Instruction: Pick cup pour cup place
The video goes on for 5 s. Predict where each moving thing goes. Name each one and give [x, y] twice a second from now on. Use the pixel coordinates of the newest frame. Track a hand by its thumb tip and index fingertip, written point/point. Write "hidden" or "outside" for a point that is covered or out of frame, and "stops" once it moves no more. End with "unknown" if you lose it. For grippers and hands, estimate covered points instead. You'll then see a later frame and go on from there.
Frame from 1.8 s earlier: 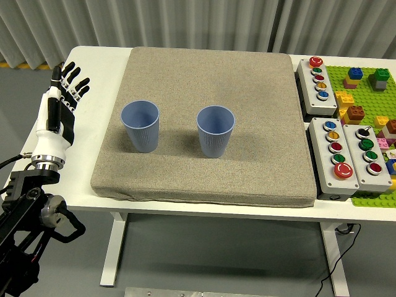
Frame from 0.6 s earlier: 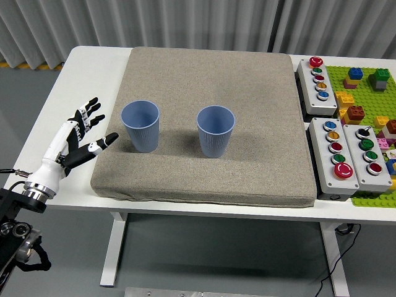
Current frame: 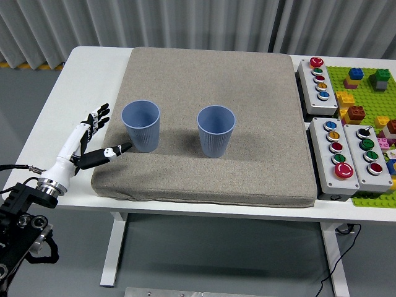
five-fingered robot hand: [131, 145]/[107, 105] [142, 144]/[121, 104] [147, 142]/[127, 103] [147, 139]/[127, 101] [150, 138]/[131, 100] [153, 136]/[134, 98] [155, 134]/[137, 97] [158, 134]/[140, 99] [159, 133]/[143, 102] [161, 134]/[146, 108] [160, 130]/[145, 103]

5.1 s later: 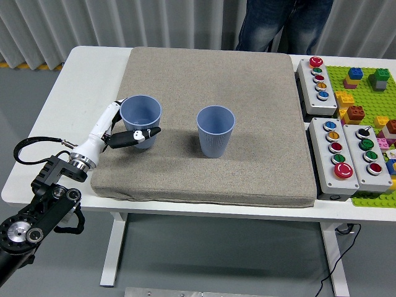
blue ribbed cup: [142, 120] [150, 108] [159, 103] [167, 99] [173, 99] [178, 98] [184, 96] [187, 89] stops
five-fingered robot hand: [160, 129]/[144, 101] [167, 122]/[156, 90] [173, 123]/[166, 87] [181, 122]/[176, 84] [186, 123]/[182, 84] [190, 123]/[188, 82] [196, 121]/[195, 80] [199, 114]/[199, 72] [200, 117]/[202, 74] stops

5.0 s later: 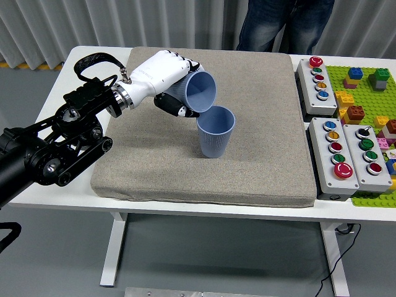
blue ribbed cup: [187, 90] [188, 87] [189, 86] [192, 87] [194, 88] [195, 90] [196, 89] [198, 87] [199, 83] stops
five-fingered robot hand: [199, 115]/[204, 72] [198, 113]/[206, 70] [198, 112]/[207, 69] [200, 113]/[210, 70] [200, 114]/[212, 72] [200, 116]/[214, 74] [201, 116]/[215, 74] [202, 114]/[218, 73] [202, 110]/[219, 69] stops

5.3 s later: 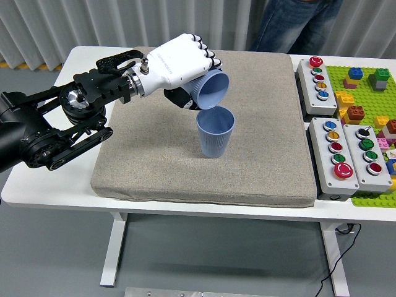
blue ribbed cup: [202, 82] [202, 84] [199, 79] [180, 58] [153, 54] [131, 66] [127, 87] [131, 111] [134, 119] stops
five-fingered robot hand: [202, 109]/[222, 69] [203, 111]/[223, 71] [200, 106]/[219, 64] [191, 84]/[193, 38] [170, 73]/[159, 33] [151, 75]/[132, 46] [148, 91]/[124, 67] [152, 115]/[127, 90] [155, 124]/[131, 98] [154, 123]/[129, 97] [154, 127]/[130, 97]

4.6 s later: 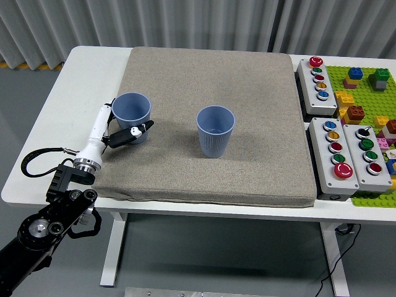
five-fingered robot hand: [153, 123]/[129, 96] [155, 129]/[131, 97] [154, 127]/[129, 92] [148, 134]/[116, 100] [128, 130]/[100, 94] [87, 84]/[73, 67] [31, 59]/[52, 57] [15, 59]/[50, 61] [26, 64]/[54, 65] [36, 65]/[61, 66] [40, 67]/[65, 67]

